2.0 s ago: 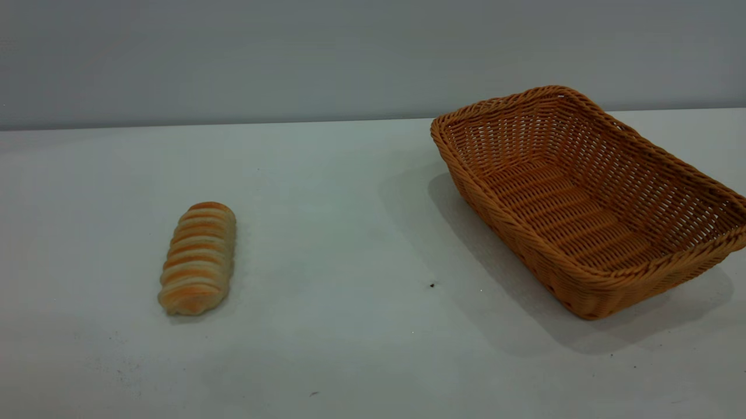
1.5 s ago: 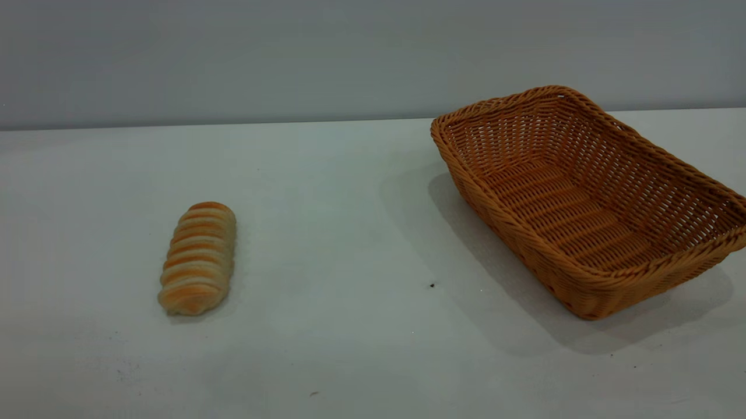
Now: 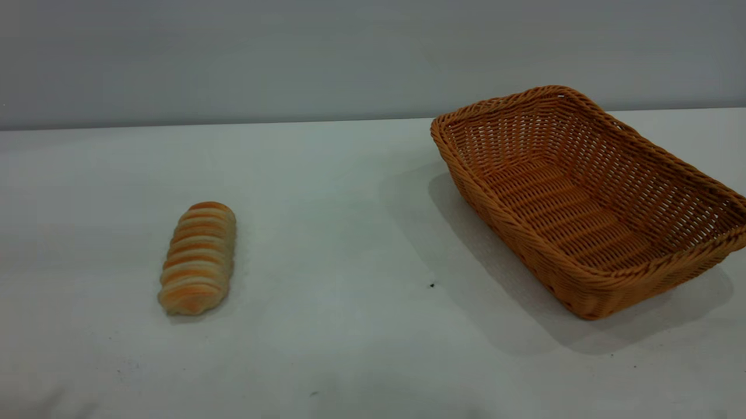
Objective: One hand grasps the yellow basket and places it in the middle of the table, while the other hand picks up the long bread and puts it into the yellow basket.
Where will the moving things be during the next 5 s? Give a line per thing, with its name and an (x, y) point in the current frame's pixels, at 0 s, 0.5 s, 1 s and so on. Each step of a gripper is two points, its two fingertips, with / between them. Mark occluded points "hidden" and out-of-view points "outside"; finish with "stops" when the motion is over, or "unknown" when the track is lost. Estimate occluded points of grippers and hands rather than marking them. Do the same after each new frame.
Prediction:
yellow-brown wicker basket: (591, 201) (591, 201) (591, 201) (591, 201) (591, 201) (591, 201) (591, 201) (576, 201) (534, 201) (487, 212) (413, 269)
robot's left gripper: outside (13, 43)/(42, 50) (66, 19)/(94, 23) (144, 38)/(169, 46) (150, 22)/(176, 30) (158, 41)/(183, 49) (157, 40)/(182, 48) (157, 39)/(181, 47) (160, 42)/(181, 49) (164, 48)/(184, 54) (167, 51)/(187, 58)
robot's right gripper: outside outside outside outside (726, 222)/outside (689, 236)/(736, 273) (666, 248)/(708, 286) (628, 263)/(656, 291) (631, 270)/(638, 277) (627, 264)/(634, 268) (545, 278)/(552, 280)

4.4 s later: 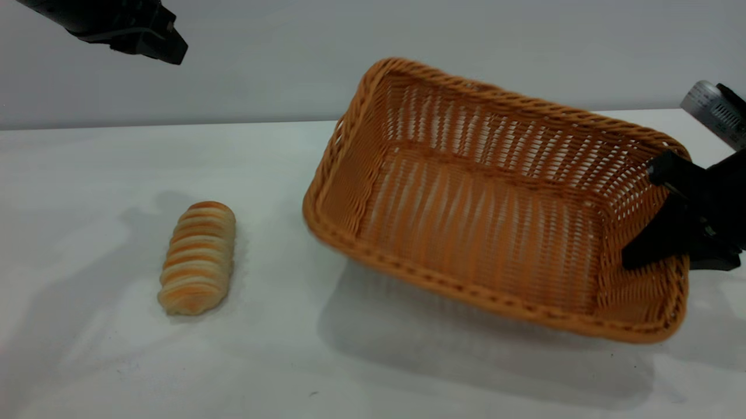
yellow-brown wicker basket: (498, 204) (415, 270) (403, 261) (365, 254) (358, 254) stops
robot's left gripper: (164, 47)/(184, 54) (167, 51)/(186, 58) (170, 54)/(189, 61) (170, 54)/(189, 60) (170, 54)/(189, 60) (170, 54)/(189, 60) (170, 54)/(189, 61) (170, 54)/(189, 61) (170, 55)/(189, 61) (171, 55)/(190, 61) (145, 64)/(164, 67)
robot's right gripper: (626, 260)/(633, 265) (557, 285)/(564, 288) (538, 273)/(546, 275) (501, 268)/(509, 270) (491, 263)/(502, 267) (483, 253)/(521, 263) (582, 140)/(621, 148) outside outside outside outside

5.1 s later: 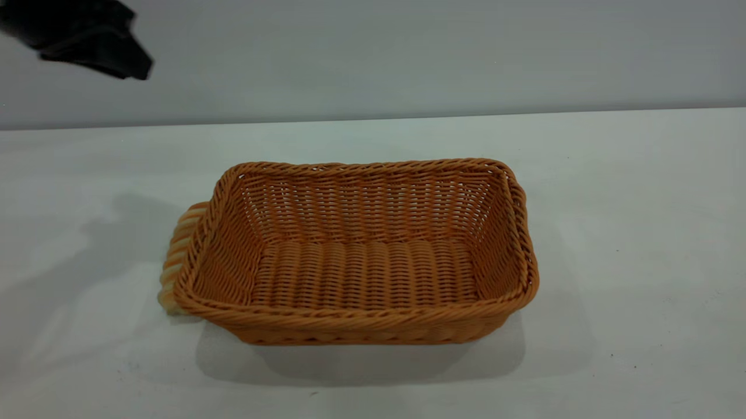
long striped bread: (198, 258) (198, 258) (198, 258) (198, 258) (200, 258) (188, 241) (181, 214) (235, 217) (290, 220) (324, 207) (349, 219)
robot's left gripper: (129, 69)/(148, 70) (136, 171)/(154, 168) (148, 204)/(172, 198) (172, 224)/(194, 216) (185, 242)/(202, 236) (196, 222)/(198, 221) (129, 136)/(132, 136) (254, 59)/(255, 59) (327, 182)/(328, 183) (353, 172)/(354, 174) (364, 169)/(369, 178)

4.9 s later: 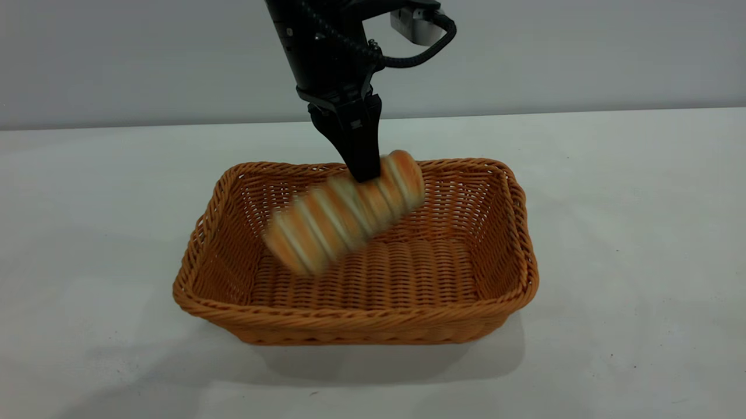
long striped bread: (344, 213) (378, 250) stops
robot's left gripper: (365, 170)/(368, 176) (361, 133)/(374, 149) outside outside outside outside outside outside outside outside outside

